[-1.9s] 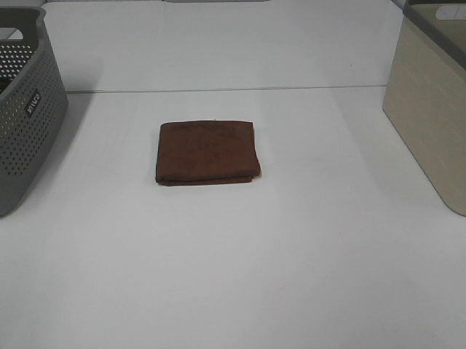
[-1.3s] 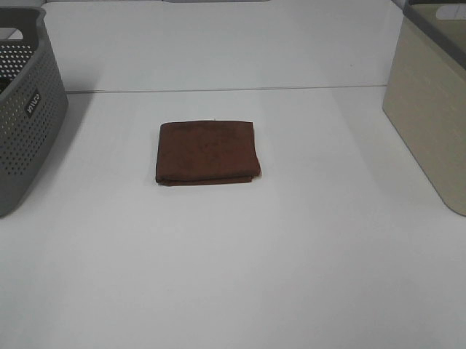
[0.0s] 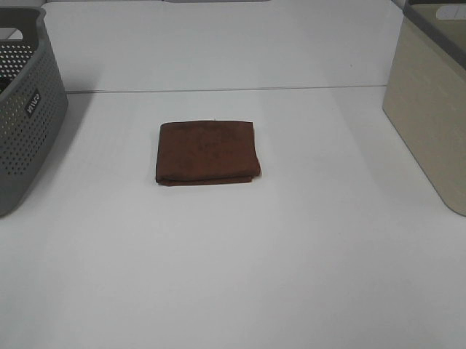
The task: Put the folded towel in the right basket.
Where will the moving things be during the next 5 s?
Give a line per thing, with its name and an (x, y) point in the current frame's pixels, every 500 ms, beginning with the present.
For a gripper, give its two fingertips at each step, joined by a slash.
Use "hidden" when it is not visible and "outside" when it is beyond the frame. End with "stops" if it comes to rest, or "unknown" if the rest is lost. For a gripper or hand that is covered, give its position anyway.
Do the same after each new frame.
black robot gripper: outside outside outside outside outside outside outside (278, 78)/(312, 87) (256, 118)/(288, 131) (234, 138)/(263, 151) (236, 145)/(250, 150)

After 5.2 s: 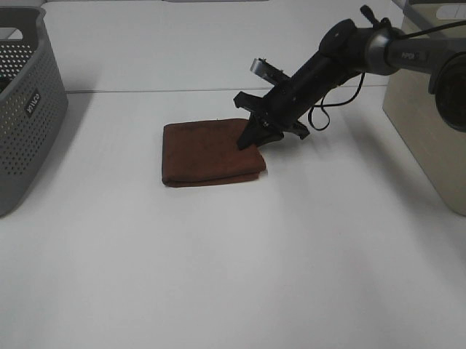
folded brown towel: (212, 153) (292, 86) (404, 1) hidden hidden hidden hidden hidden hidden hidden hidden

